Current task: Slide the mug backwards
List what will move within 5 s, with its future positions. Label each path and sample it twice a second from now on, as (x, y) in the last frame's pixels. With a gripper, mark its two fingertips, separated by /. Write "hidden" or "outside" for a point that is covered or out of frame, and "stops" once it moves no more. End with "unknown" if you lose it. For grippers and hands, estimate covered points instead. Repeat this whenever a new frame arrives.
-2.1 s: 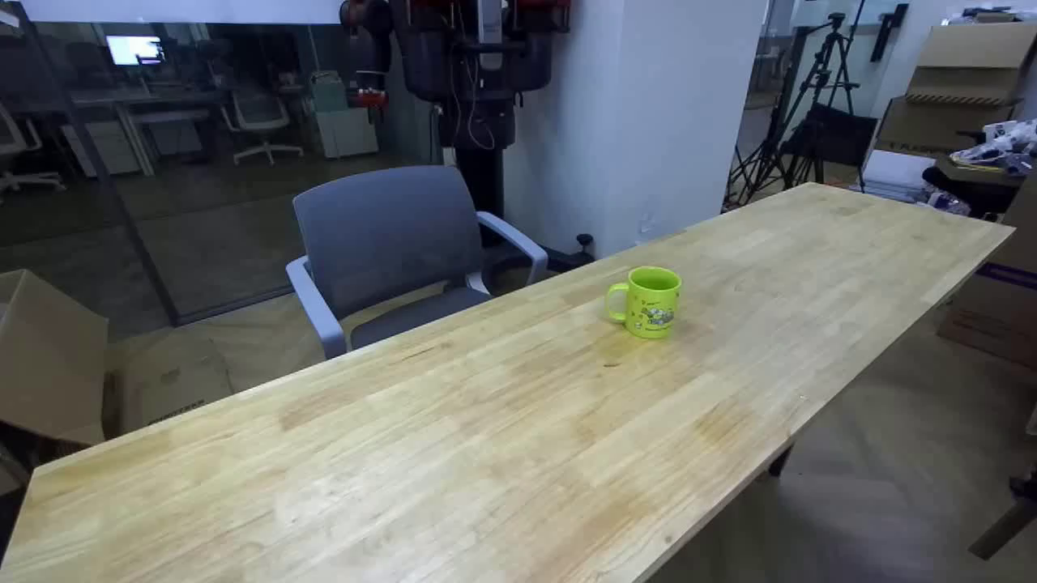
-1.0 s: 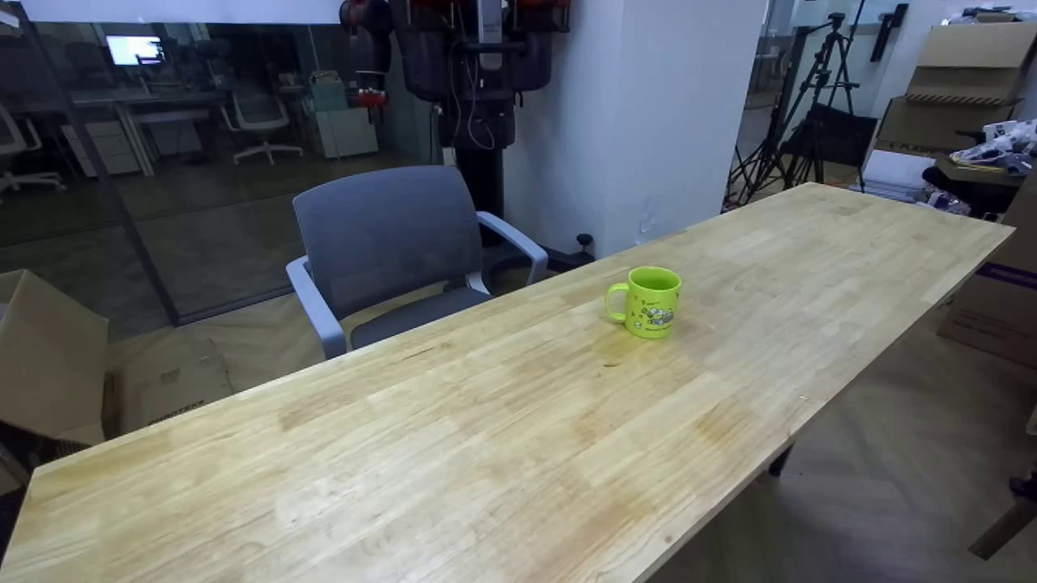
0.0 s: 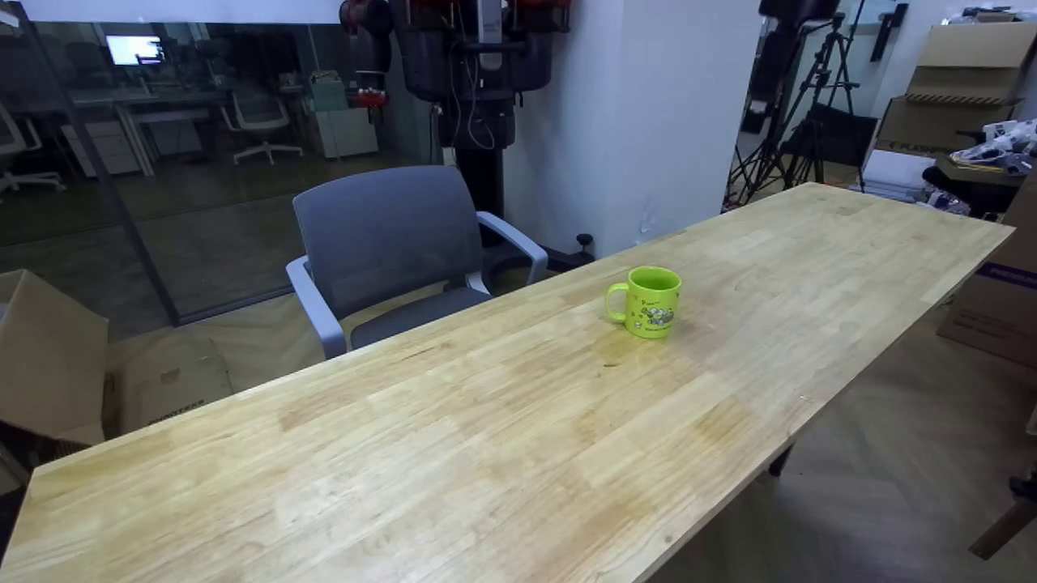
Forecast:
gripper: (761, 113)/(751, 130) (749, 126)/(739, 143) (706, 173)/(695, 192) (665, 229)/(658, 251) (659, 230)/(652, 254) (644, 267)/(639, 296) (652, 284)/(649, 315) (659, 282)/(661, 312) (672, 284)/(679, 312) stops

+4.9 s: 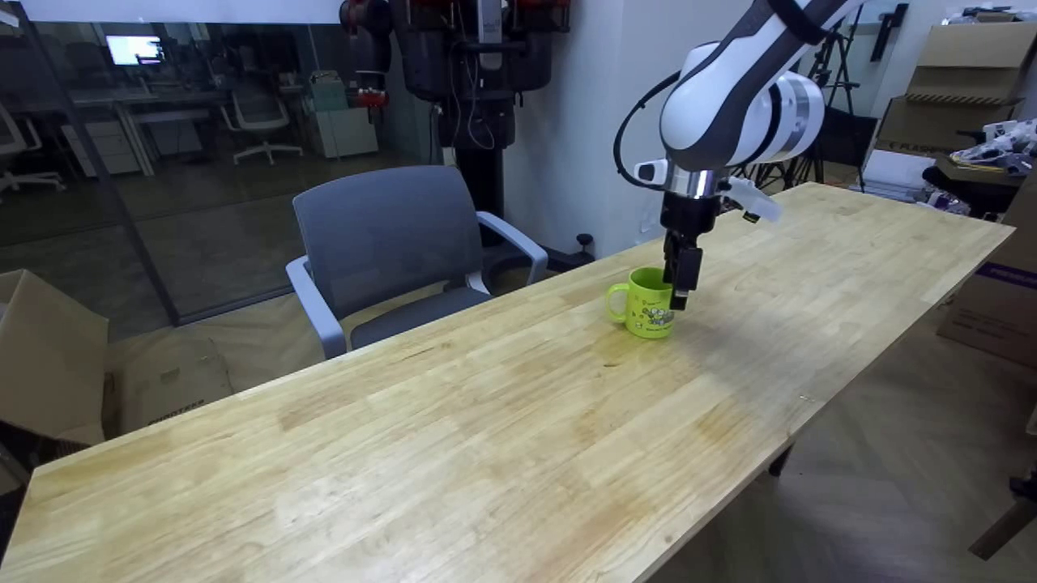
lime green mug: (648, 303) (648, 303) (648, 303) (647, 303) (642, 303) (642, 303) (632, 316) (620, 333) (608, 350) (631, 371) (654, 389)
gripper: (670, 283)/(677, 308) (665, 277)/(670, 303) (651, 284)/(651, 310) (645, 295)/(645, 314) (644, 308)/(644, 313) (643, 309)/(643, 312) (631, 315)/(631, 317) (602, 332)/(601, 335) (608, 359)/(607, 363) (630, 386)/(628, 390) (650, 401)/(648, 406)

